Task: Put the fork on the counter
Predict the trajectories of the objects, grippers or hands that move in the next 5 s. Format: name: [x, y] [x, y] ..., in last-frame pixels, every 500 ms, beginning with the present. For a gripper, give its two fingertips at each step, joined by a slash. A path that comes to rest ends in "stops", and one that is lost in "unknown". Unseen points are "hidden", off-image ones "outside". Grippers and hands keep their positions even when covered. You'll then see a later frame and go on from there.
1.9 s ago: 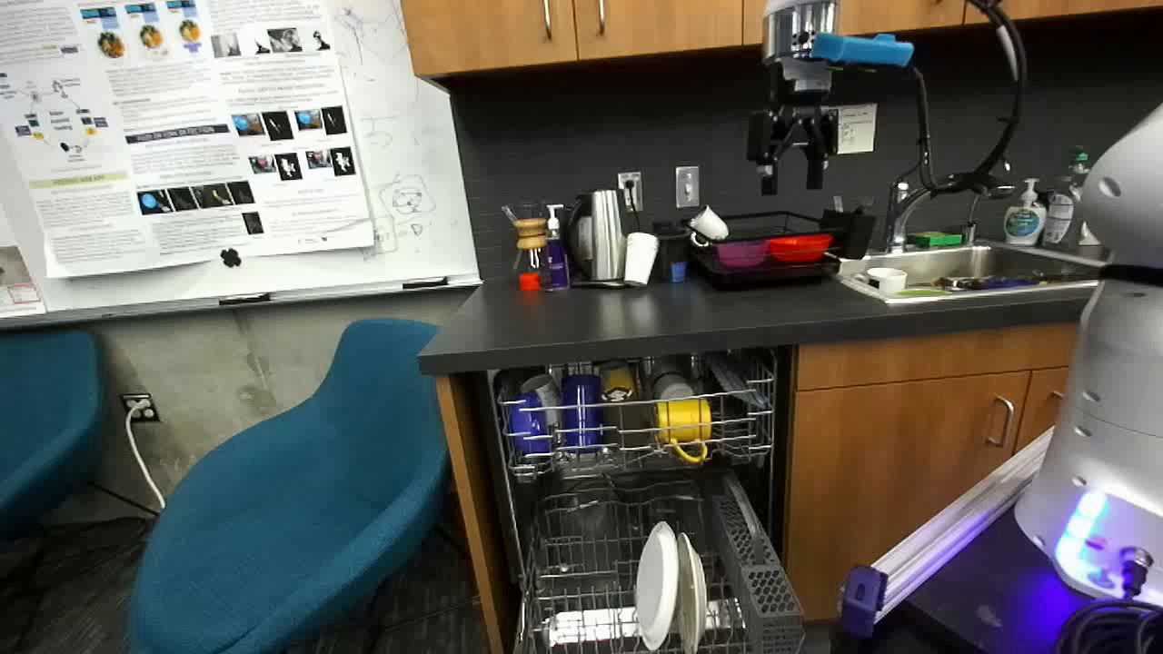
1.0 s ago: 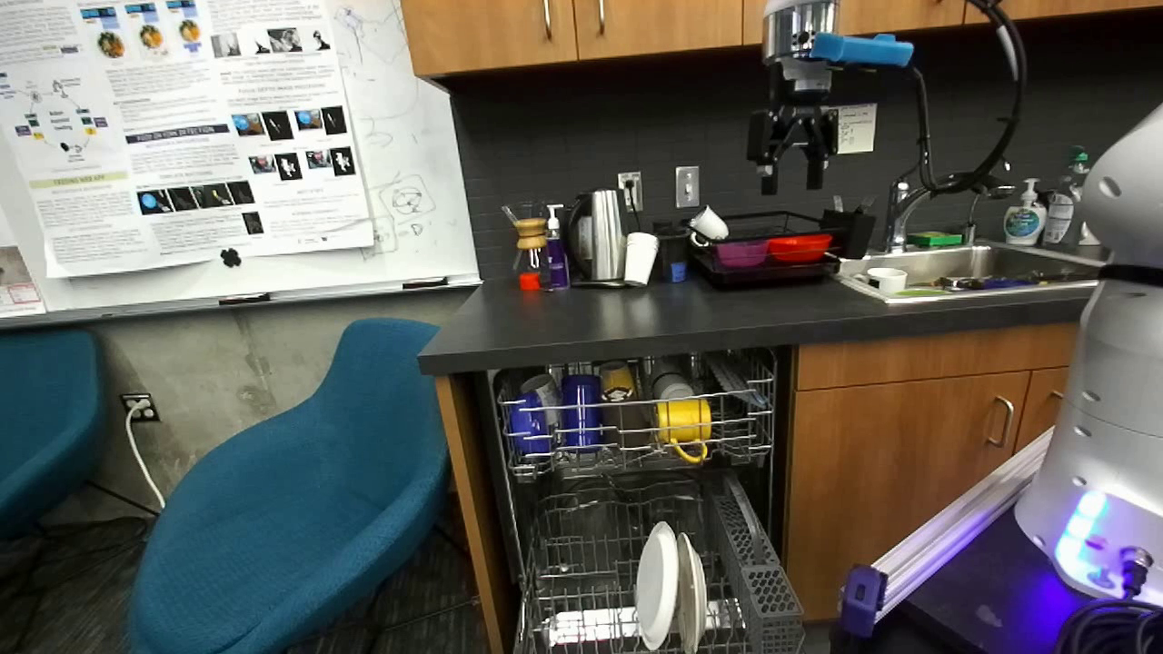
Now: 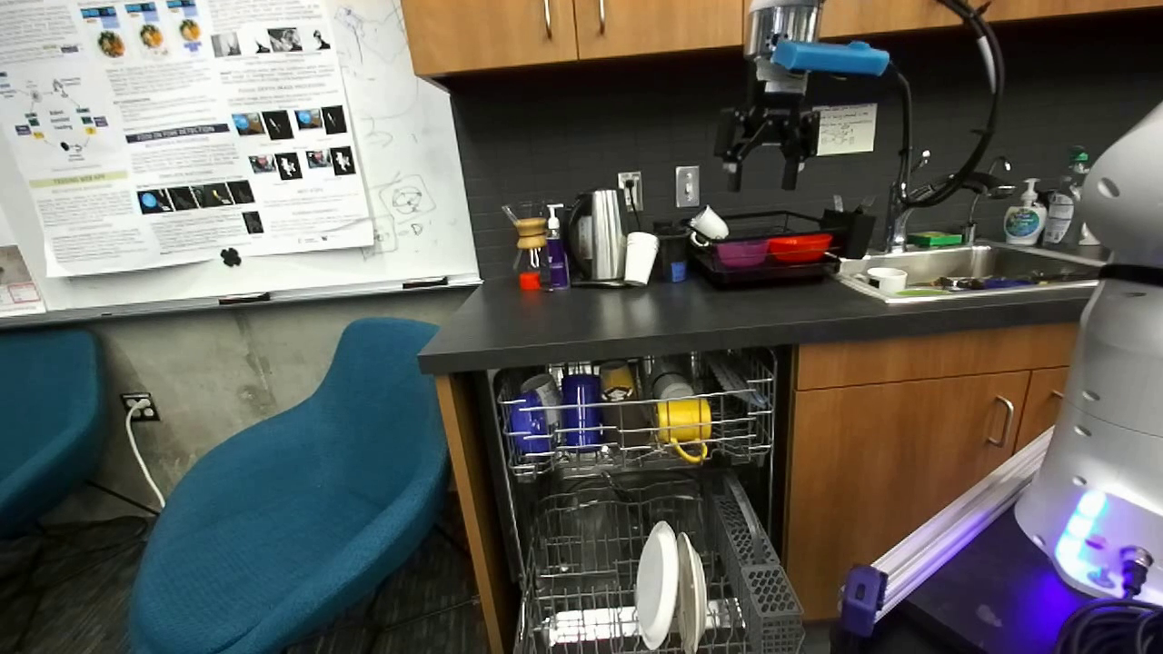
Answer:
gripper: [786, 192]/[737, 193] [793, 190]/[741, 188] [817, 189]/[764, 186] [831, 193]/[779, 188] [830, 193]/[779, 188] [830, 193]/[779, 188] [830, 193]/[778, 188] [830, 193]/[779, 188] [851, 190]/[799, 182] [875, 188]/[826, 175] [880, 181]/[837, 163]

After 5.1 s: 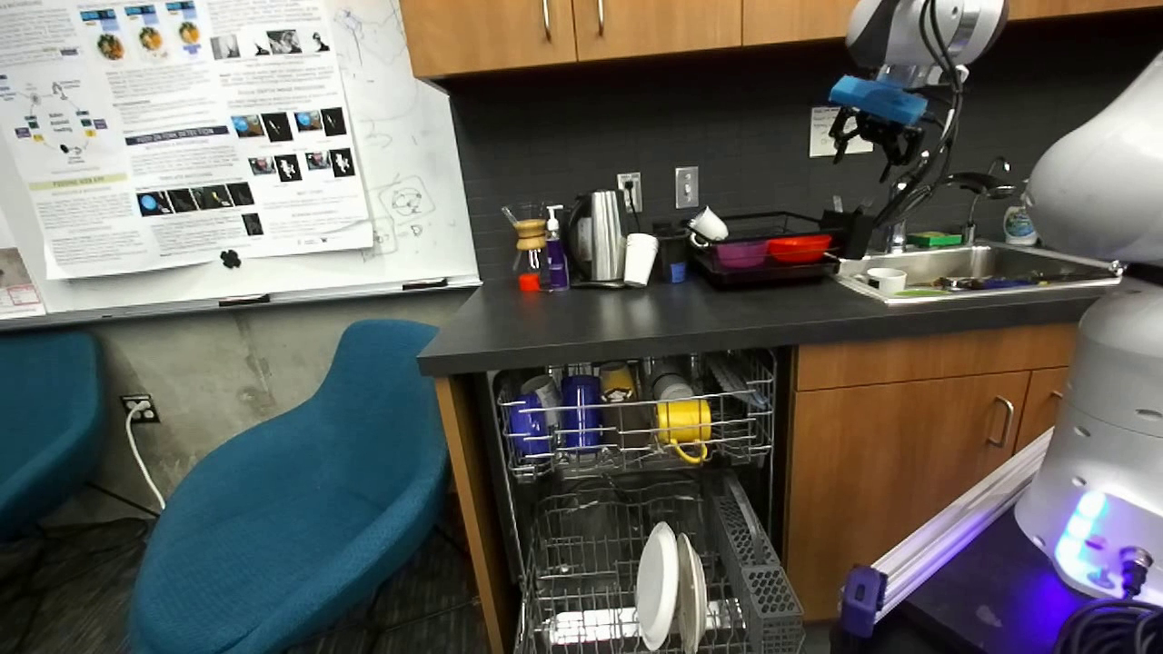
gripper: [881, 180]/[839, 162] [888, 179]/[856, 156] [886, 179]/[860, 155] [876, 184]/[851, 162] [877, 206]/[853, 187] [882, 196]/[858, 176] [880, 194]/[857, 175] [881, 205]/[858, 187] [885, 207]/[863, 189] [877, 208]/[861, 195] [868, 204]/[865, 202]

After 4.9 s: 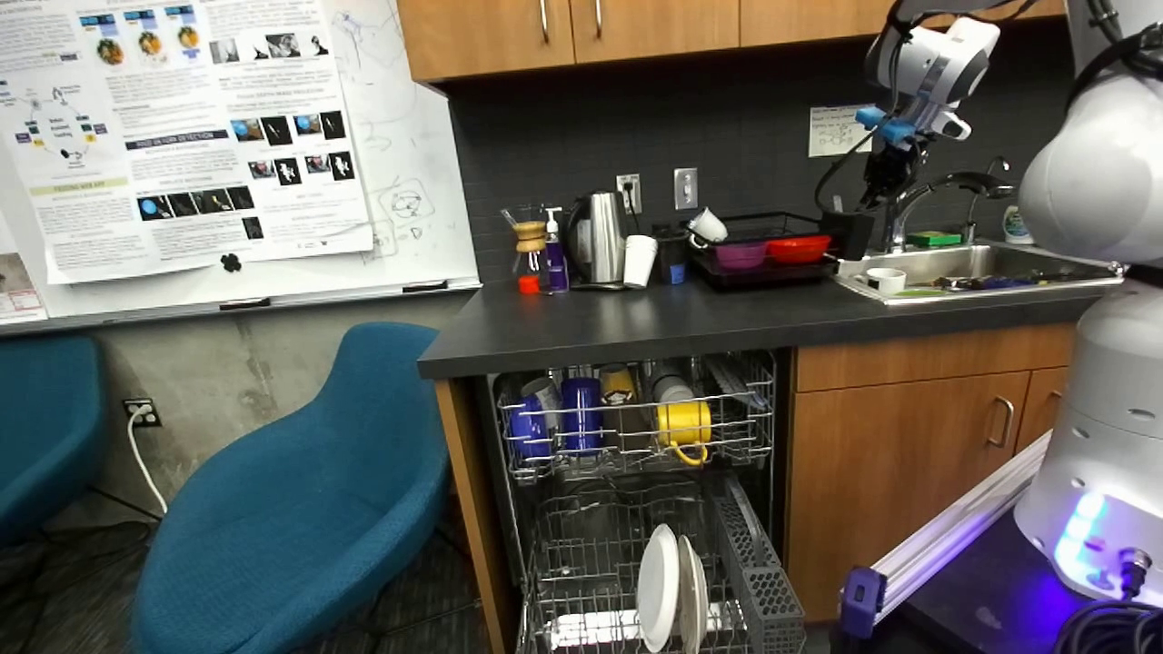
silver fork: [849, 227] [848, 225] [845, 218] [855, 175] [847, 149] [811, 161] [783, 176] [768, 199] [747, 222] [716, 237] [671, 237]
gripper: [870, 207]/[864, 201] [866, 202]/[866, 201] [866, 195]/[866, 195] [888, 149]/[888, 148] [879, 121]/[879, 121] [829, 137]/[828, 137] [813, 155]/[813, 155] [792, 176]/[791, 175] [774, 197]/[773, 197] [747, 205]/[747, 205] [698, 202]/[697, 202]

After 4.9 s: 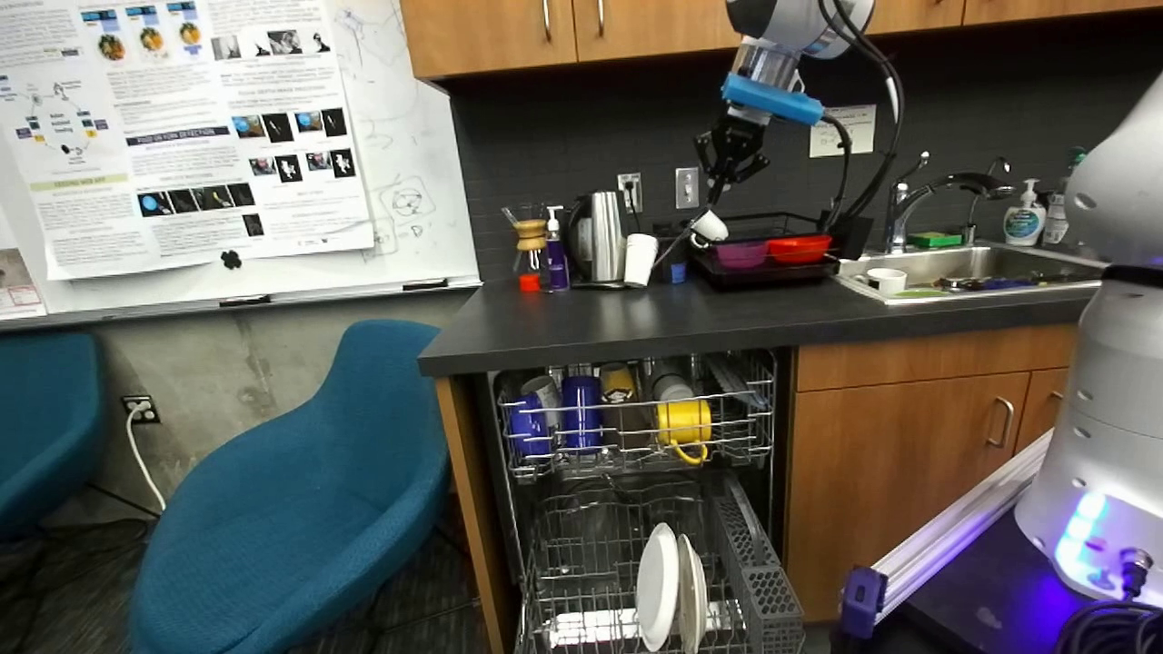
silver fork: [681, 234] [644, 243] [638, 260] [635, 277] [647, 292] [650, 299] [653, 305] [654, 320] stops
gripper: [712, 201]/[711, 201] [670, 206]/[669, 206] [661, 231]/[660, 231] [664, 236]/[664, 236] [668, 262]/[668, 262] [668, 261]/[667, 261] [684, 266]/[663, 261] [716, 257]/[674, 253] [731, 231]/[685, 225] [815, 189]/[766, 188] [827, 189]/[778, 188]

